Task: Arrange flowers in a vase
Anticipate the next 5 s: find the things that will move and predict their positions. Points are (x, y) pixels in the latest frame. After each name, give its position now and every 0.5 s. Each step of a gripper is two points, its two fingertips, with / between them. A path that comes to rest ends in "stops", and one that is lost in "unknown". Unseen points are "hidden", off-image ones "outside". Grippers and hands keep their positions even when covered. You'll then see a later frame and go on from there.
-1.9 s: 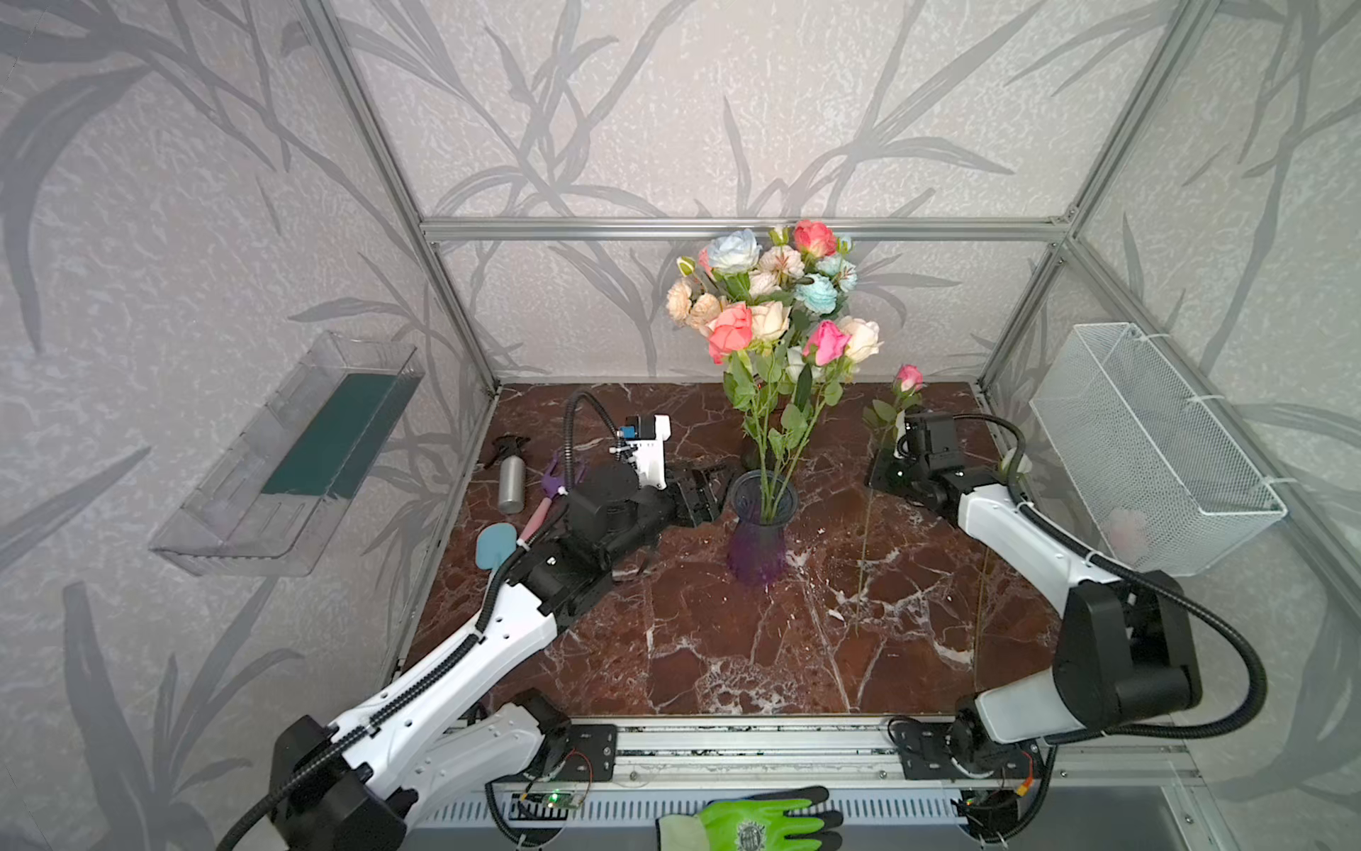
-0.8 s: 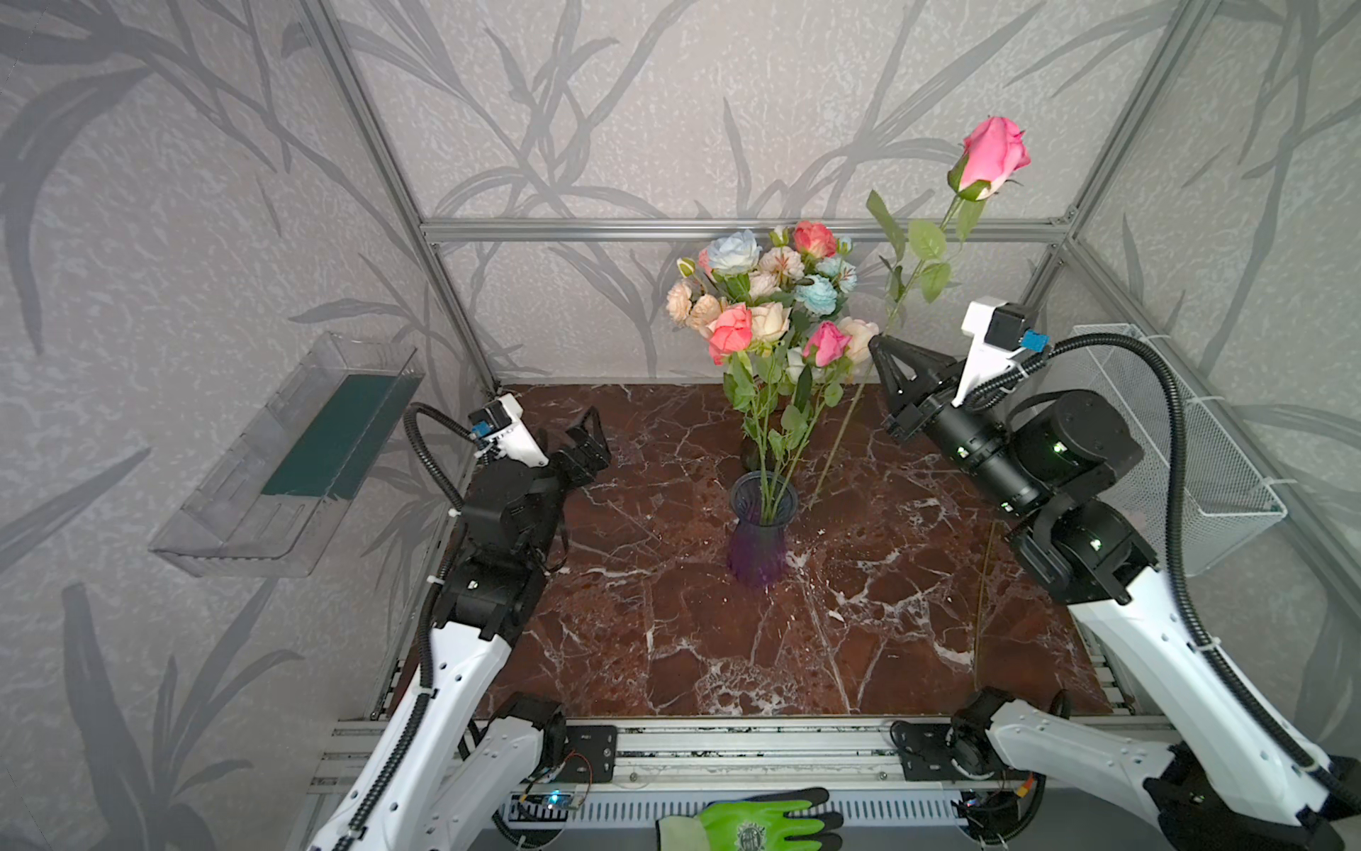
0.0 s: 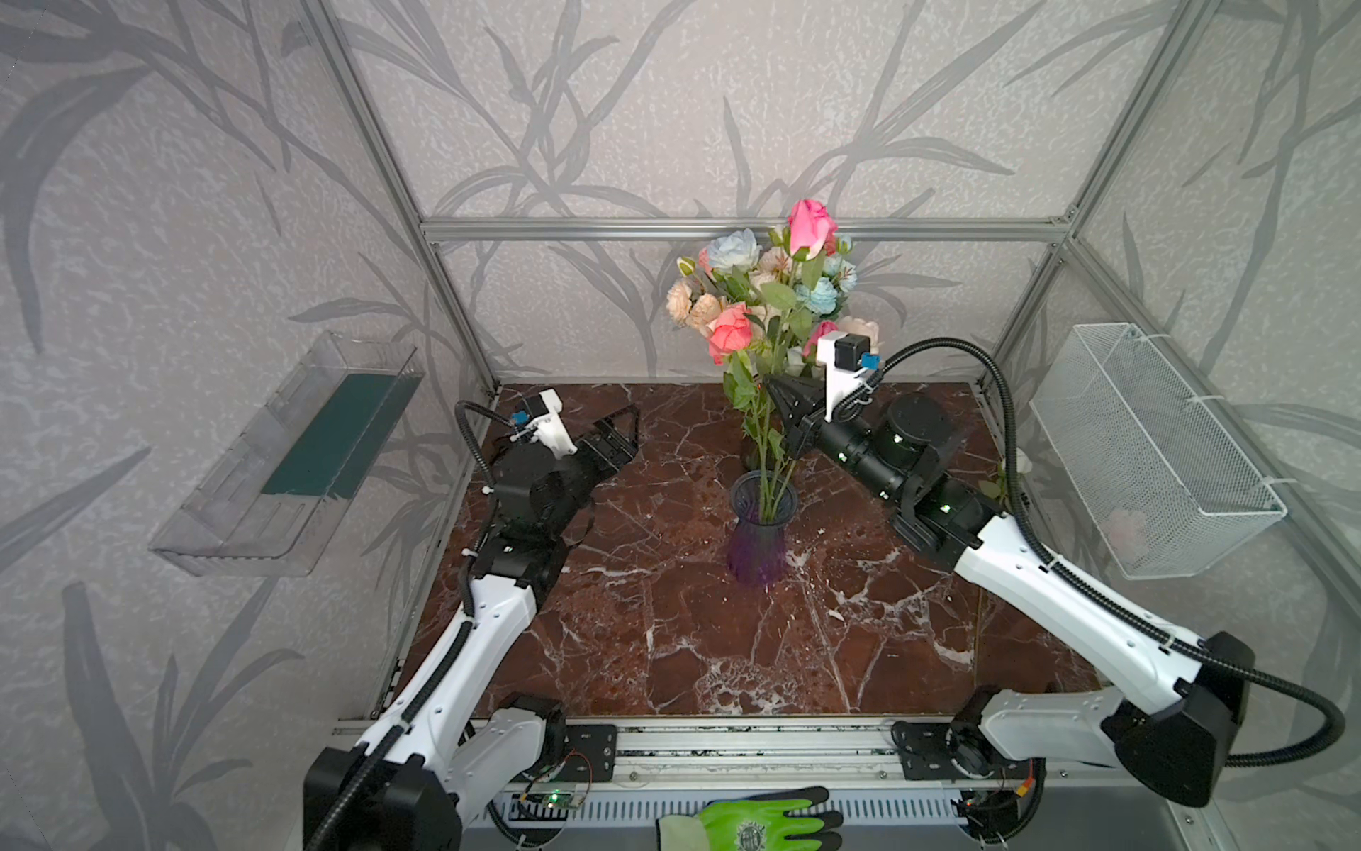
pink long-stemmed rose: (789, 357) (780, 425) (786, 428) (793, 430) stops
white long-stemmed rose: (993, 540) (993, 540) (993, 540) (993, 540) (993, 540) (993, 540) (987, 539) (953, 530) (910, 517) (897, 485) (917, 405)
robot's left gripper: (607, 428)/(637, 408) (672, 448)/(698, 431) (679, 451)/(704, 436) (681, 454)/(707, 439) (684, 451)/(711, 441) (683, 453)/(713, 445) (681, 454)/(712, 446) (678, 451)/(709, 444) stops
robot's right gripper: (765, 377)/(766, 376) (758, 435)/(769, 429) (762, 452)/(789, 441) (810, 485)/(847, 470) (929, 510)/(967, 519) (976, 552)/(1014, 579) (963, 568)/(987, 586) (942, 560)/(944, 562) (887, 543)/(889, 544) (885, 529)/(886, 529) (895, 465)/(896, 465)

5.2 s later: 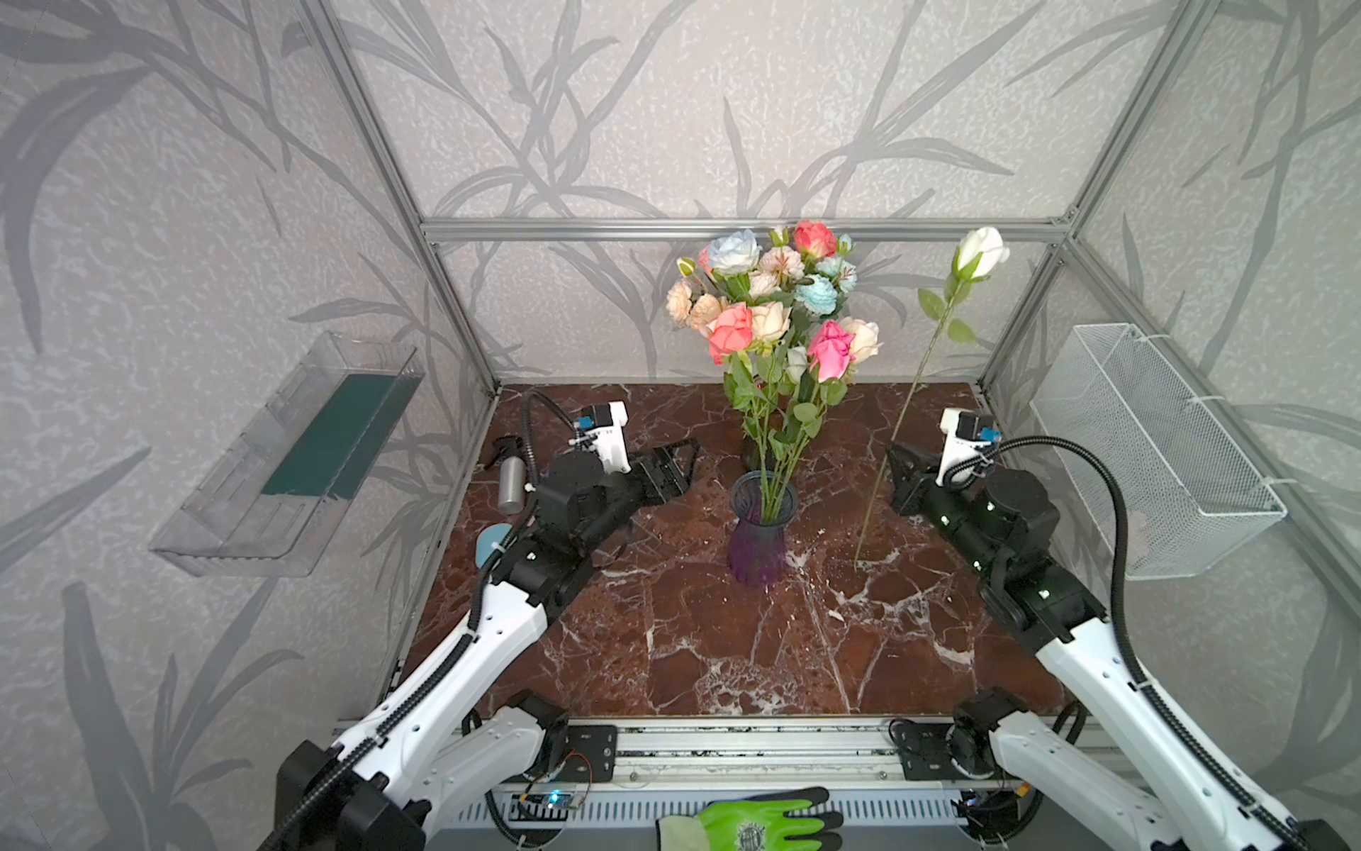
white long-stemmed rose: (927, 366) (891, 285) (806, 315) (792, 396) (798, 449) (810, 449) stops
robot's left gripper: (658, 449)/(696, 440) (589, 435)/(628, 415) (569, 428)/(602, 403) (576, 424)/(606, 399) (585, 428)/(613, 403) (590, 429)/(618, 405) (579, 432)/(615, 409) (525, 479)/(580, 452) (519, 516)/(576, 496) (531, 517)/(585, 509) (536, 495)/(589, 489)
robot's right gripper: (889, 444)/(890, 444) (835, 391)/(836, 390) (754, 402)/(755, 401) (760, 459)/(761, 458) (761, 486)/(778, 474) (785, 503)/(810, 488) (831, 527)/(866, 506) (881, 506)/(946, 497) (885, 490)/(949, 486) (880, 496)/(937, 489) (874, 511)/(927, 505)

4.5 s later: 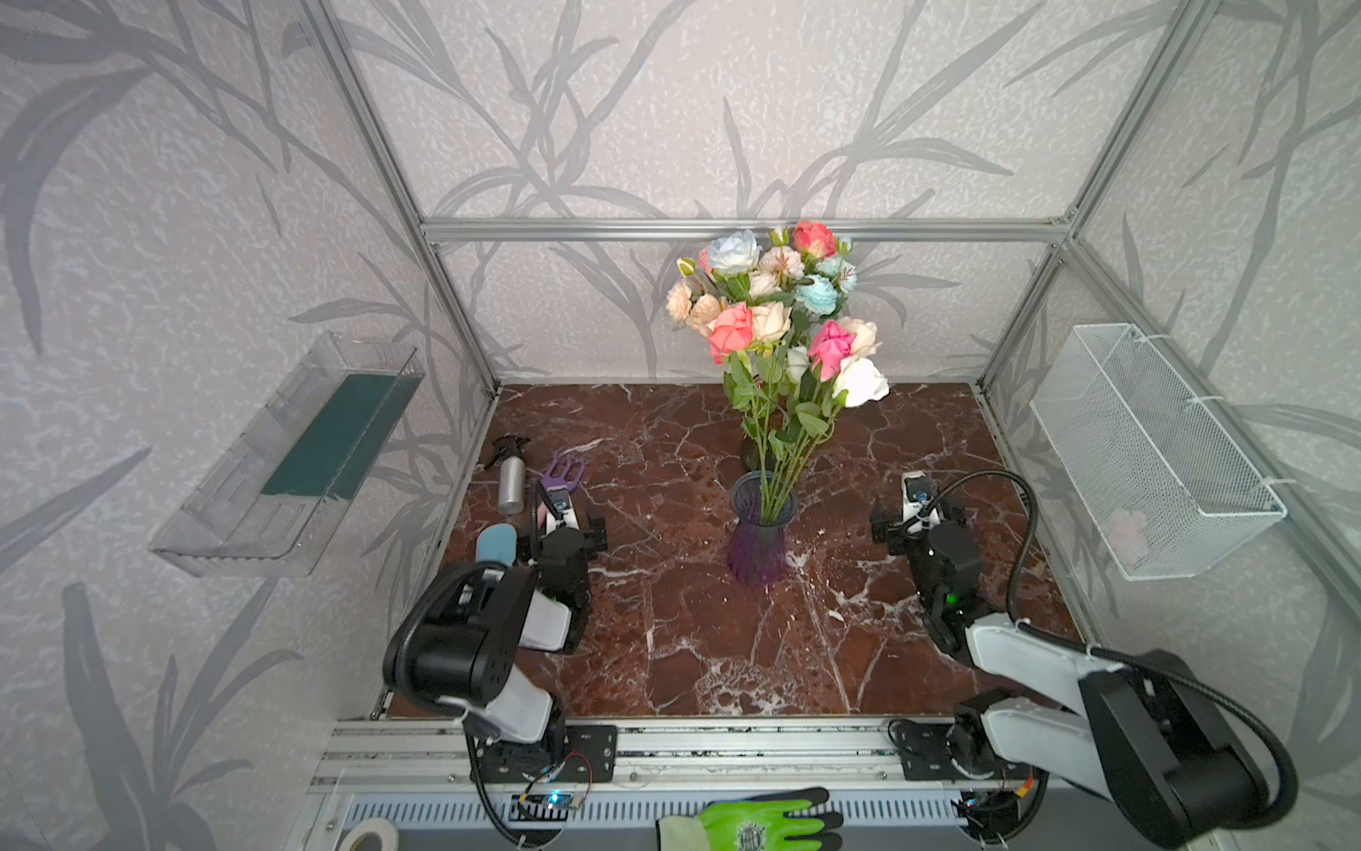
robot's right gripper: (880, 496)/(937, 489) (874, 511)/(927, 505) (886, 487)/(939, 486) (877, 496)/(928, 493) (871, 497)/(921, 492) (871, 498)/(921, 492) (870, 498)/(921, 492) (859, 506)/(907, 494) (865, 499)/(913, 490) stops

